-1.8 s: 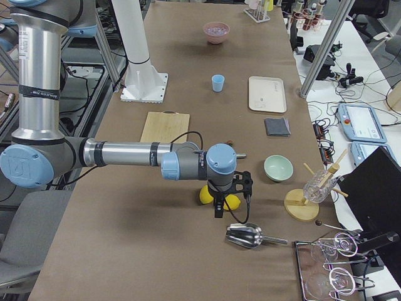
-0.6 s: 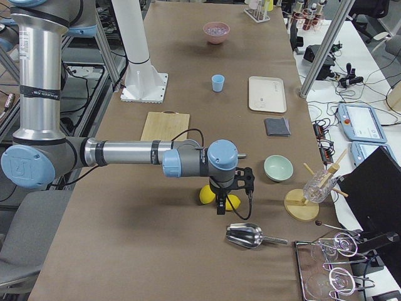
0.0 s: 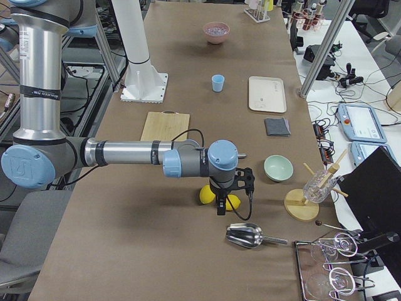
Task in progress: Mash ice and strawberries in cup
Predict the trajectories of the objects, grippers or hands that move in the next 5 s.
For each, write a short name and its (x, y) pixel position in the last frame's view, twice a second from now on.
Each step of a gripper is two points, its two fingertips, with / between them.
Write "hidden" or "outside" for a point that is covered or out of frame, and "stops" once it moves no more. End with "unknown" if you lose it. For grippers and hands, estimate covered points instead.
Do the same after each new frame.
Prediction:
robot's left gripper: outside/(229, 2) outside/(231, 2) (234, 6)/(234, 12) (227, 16)/(228, 21) (217, 21)/(221, 26) (212, 26)/(217, 31) (213, 30)/(218, 35) (213, 32)/(218, 36) (212, 32)/(217, 37) (211, 34)/(215, 38) (210, 35)/(215, 39)

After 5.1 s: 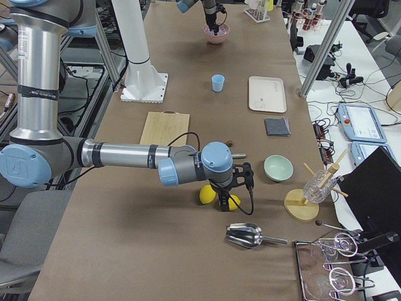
clear ice cube: (214, 34) (214, 34) (214, 34) (215, 32) (216, 29) (218, 35) (220, 47) (222, 59) (221, 67) (219, 75) hidden
robot's left gripper: (210, 35)/(215, 39) (210, 36)/(214, 40) (211, 37)/(213, 40) (211, 37)/(213, 39) (213, 32)/(215, 34) (221, 27)/(223, 29) (229, 42)/(231, 43) (221, 61)/(221, 63) (219, 72)/(220, 74) (218, 76)/(218, 79) (218, 77)/(219, 80)
robot's right gripper: (223, 184)/(226, 206) (224, 183)/(227, 205) (223, 183)/(226, 205) (223, 184)/(226, 206) (222, 184)/(225, 206) (222, 184)/(225, 206) (219, 185)/(221, 207) stops

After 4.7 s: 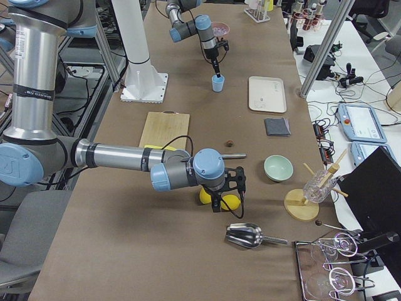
robot's left gripper: (218, 77)/(218, 80) (218, 75)/(219, 80) (221, 57)/(221, 64) (226, 35)/(226, 43) (222, 24)/(221, 33) (223, 23)/(221, 31) (223, 21)/(221, 29) (222, 23)/(220, 31) (220, 26)/(218, 35) stops
robot's right gripper: (217, 184)/(218, 206) (217, 183)/(219, 206) (219, 183)/(221, 205) (219, 182)/(221, 204) (224, 182)/(226, 204) (225, 181)/(227, 204) (225, 182)/(227, 204) (225, 183)/(226, 206) (227, 185)/(229, 207) (230, 186)/(232, 208) (230, 186)/(232, 208)

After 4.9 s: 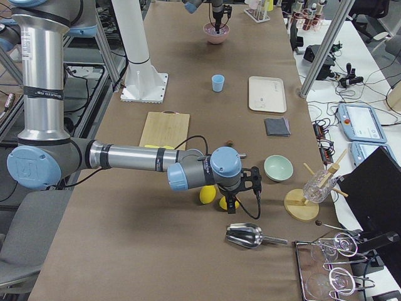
clear ice cube: (218, 33) (218, 33) (218, 33) (218, 33) (219, 31) (222, 37) (226, 44) (228, 52) (224, 62) (219, 72) (217, 78)
robot's left gripper: (219, 28)/(217, 37) (219, 30)/(217, 38) (218, 31)/(217, 37) (218, 32)/(217, 36) (218, 32)/(218, 34) (221, 27)/(221, 29) (231, 30)/(231, 33) (226, 54)/(226, 56) (220, 69)/(220, 71) (218, 77)/(217, 79) (216, 78)/(216, 81)

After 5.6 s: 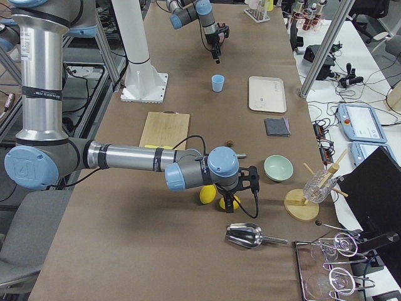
robot's left gripper: (220, 53)/(218, 61) (218, 34)/(218, 43) (217, 26)/(217, 35) (218, 26)/(217, 34) (218, 27)/(217, 35) (217, 28)/(217, 36) (216, 30)/(215, 38) stops

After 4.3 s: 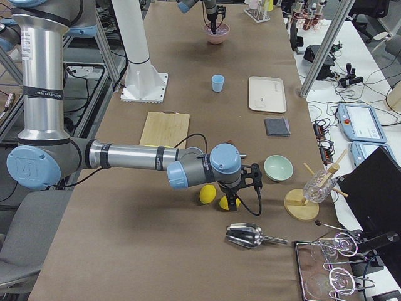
clear ice cube: (214, 34) (215, 33) (215, 31) (216, 30) (222, 33) (228, 37) (224, 52) (220, 67) (218, 75) (217, 77) hidden
robot's left gripper: (214, 32)/(213, 38) (214, 33)/(213, 37) (213, 30)/(213, 34) (215, 28)/(215, 32) (220, 27)/(220, 30) (226, 36)/(226, 39) (222, 60)/(222, 62) (219, 69)/(219, 72) (216, 75)/(217, 78) stops

